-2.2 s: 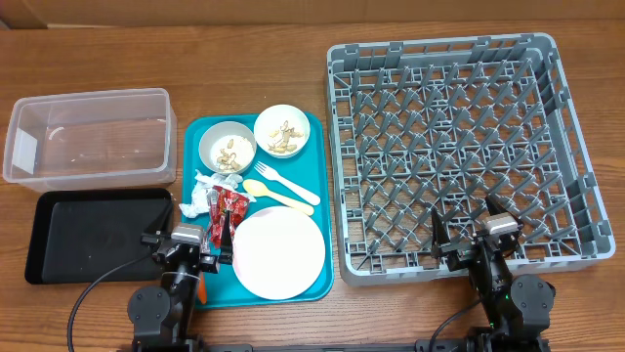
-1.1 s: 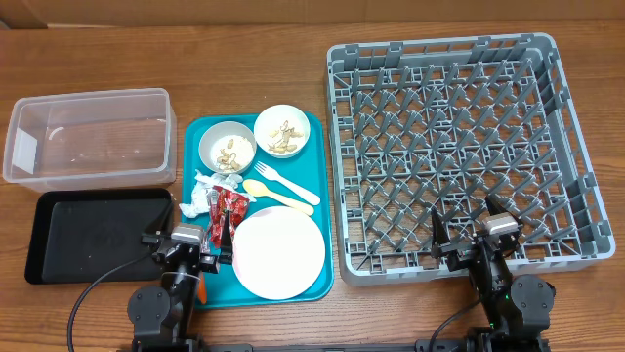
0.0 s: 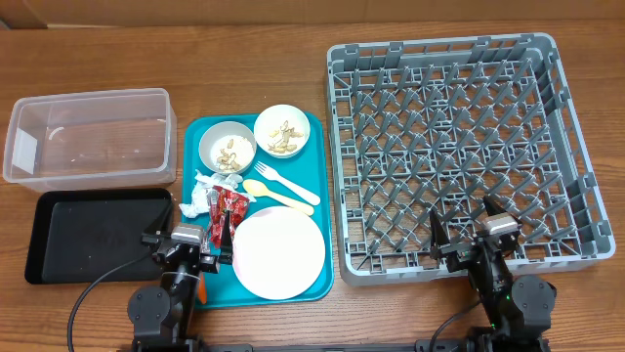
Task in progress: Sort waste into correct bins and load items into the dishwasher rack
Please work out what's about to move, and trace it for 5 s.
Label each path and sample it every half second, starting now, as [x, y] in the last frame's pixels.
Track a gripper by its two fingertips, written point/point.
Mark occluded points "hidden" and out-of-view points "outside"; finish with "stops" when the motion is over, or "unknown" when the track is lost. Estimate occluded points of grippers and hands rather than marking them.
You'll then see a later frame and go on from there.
yellow plastic spoon: [276, 197] [276, 197] [276, 197] [276, 197] [276, 197] [276, 197] [276, 197] [279, 194] [285, 188] [290, 183] [290, 182]
robot's right gripper: [432, 210]/[483, 197] [454, 202]/[511, 185] [429, 169]/[471, 160] [354, 145]/[395, 136] [287, 172]/[312, 160] [284, 182]/[302, 171] [275, 191]/[292, 180] [277, 191]/[291, 182] [286, 185]/[291, 181] [288, 186]/[298, 180] [290, 186]/[308, 174]

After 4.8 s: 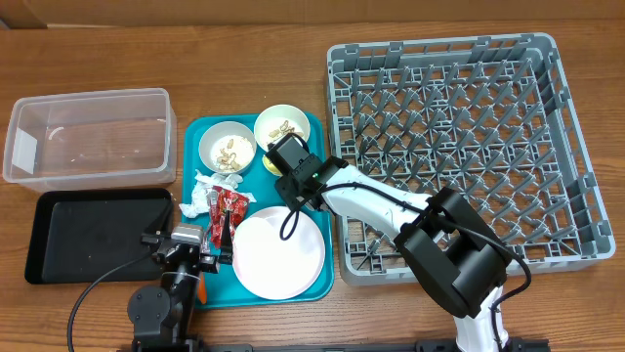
white bowl with peanut shells: [282, 131] [282, 131] [282, 131] [282, 131] [282, 131] [287, 131] [292, 131] stops
robot's right gripper: [290, 186]/[304, 177] [295, 182]/[305, 176] [295, 184]/[307, 176] [293, 180]/[304, 173] [287, 182]/[302, 173] [290, 181]/[304, 172] [296, 180]/[300, 178] [299, 175]/[300, 175] [296, 164]/[302, 160] [293, 183]/[303, 177] [289, 184]/[299, 177]

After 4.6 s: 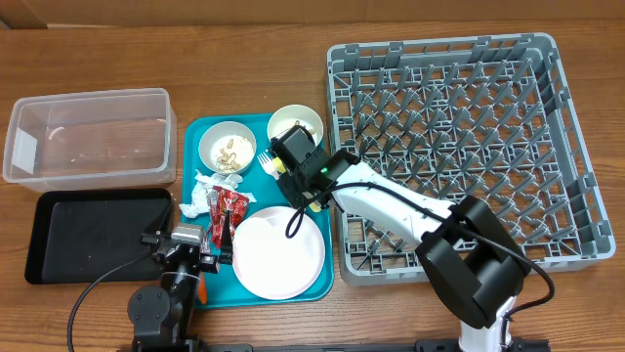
yellow plastic spoon: [296, 183] [298, 185] [300, 187] [299, 181] [314, 148] [352, 146] [355, 162] hidden [355, 162] stops
robot's right gripper: [292, 183]/[302, 176] [291, 183]/[298, 179] [297, 183]/[301, 181] [301, 183]/[305, 181] [313, 147]/[317, 145] [340, 147]/[354, 145] [307, 162]/[323, 156] [280, 184]/[292, 178] [271, 190]/[287, 181] [280, 185]/[287, 180] [290, 185]/[296, 181]

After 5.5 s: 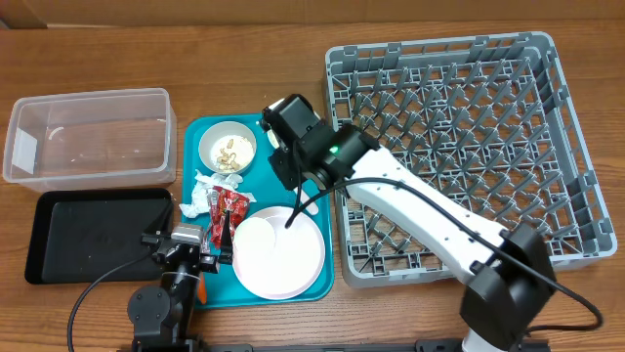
white plastic fork: [293, 186] [293, 186] [292, 186] [292, 188] [292, 180] [312, 154] [354, 140] [347, 174] stops
robot's left gripper: [173, 203]/[227, 212] [173, 203]/[227, 212] [173, 203]/[227, 212] [173, 203]/[227, 212] [173, 203]/[227, 212] [173, 203]/[227, 212] [173, 203]/[227, 212] [173, 203]/[227, 212] [177, 203]/[230, 213] [198, 205]/[249, 228] [191, 171]/[240, 171]
robot's right gripper: [285, 160]/[293, 155] [283, 188]/[299, 177] [283, 191]/[298, 181] [290, 185]/[294, 182] [291, 177]/[294, 175] [302, 151]/[306, 148] [353, 134]/[358, 133] [345, 147]/[370, 141] [363, 130]/[414, 119] [376, 139]/[432, 125] [370, 137]/[426, 125]

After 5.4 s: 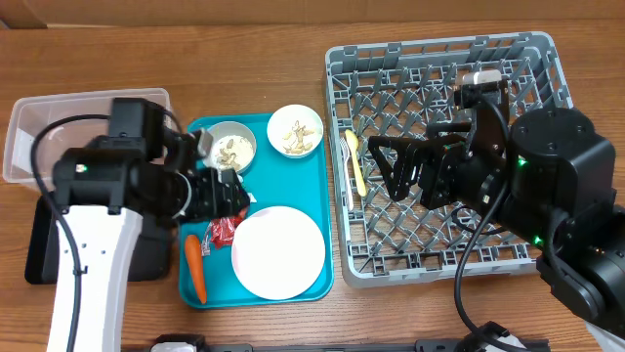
white cup: [255, 239] [255, 239] [255, 239] [256, 236] [276, 163] [288, 132] [289, 151] [296, 154] [304, 157] [313, 154] [394, 156]
robot's left gripper: [206, 212]/[248, 203] [215, 239]/[265, 234] [219, 243]/[250, 237] [239, 243]/[240, 243] [258, 162]/[258, 162] [274, 127]/[274, 127] [281, 140]/[281, 140] [298, 148]/[298, 148] [299, 134]/[300, 143] [291, 125]/[299, 149] [260, 137]/[291, 146]
robot's right gripper: [371, 142]/[427, 131] [372, 146]/[427, 135] [372, 149]/[428, 139] [374, 149]/[431, 139] [431, 149]/[490, 150] [359, 171]/[400, 140] [325, 183]/[337, 133] [325, 190]/[326, 138] [319, 179]/[319, 139] [330, 174]/[339, 138] [395, 179]/[425, 155]

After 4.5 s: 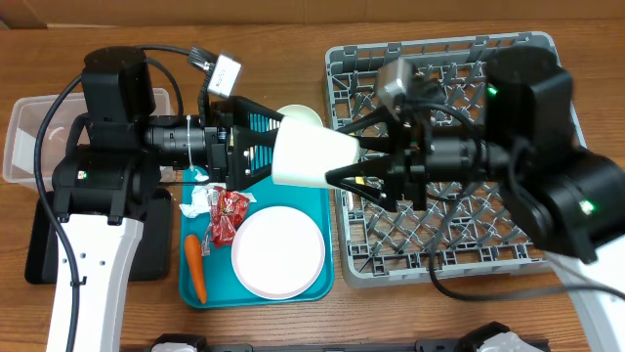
white cup: [313, 154] [394, 156] [457, 186] [487, 215] [470, 230] [458, 243] stops
pale pink plate: [278, 252] [278, 252] [278, 252] [278, 252] [278, 252] [278, 252] [278, 252] [279, 252] [279, 251] [280, 256] [270, 178]
robot's left gripper: [291, 125]/[299, 149] [260, 137]/[291, 146] [245, 143]/[283, 147] [245, 148]/[283, 151] [244, 148]/[283, 151] [240, 152]/[280, 154] [219, 192]/[264, 187] [219, 272]/[251, 259] [230, 283]/[246, 274] [241, 279]/[241, 279] [219, 199]/[220, 199]
robot's right gripper: [330, 174]/[339, 138] [395, 179]/[425, 155] [454, 196]/[494, 202] [481, 203]/[517, 218] [466, 218]/[497, 231] [457, 206]/[499, 224] [444, 125]/[497, 137] [422, 132]/[467, 141] stops

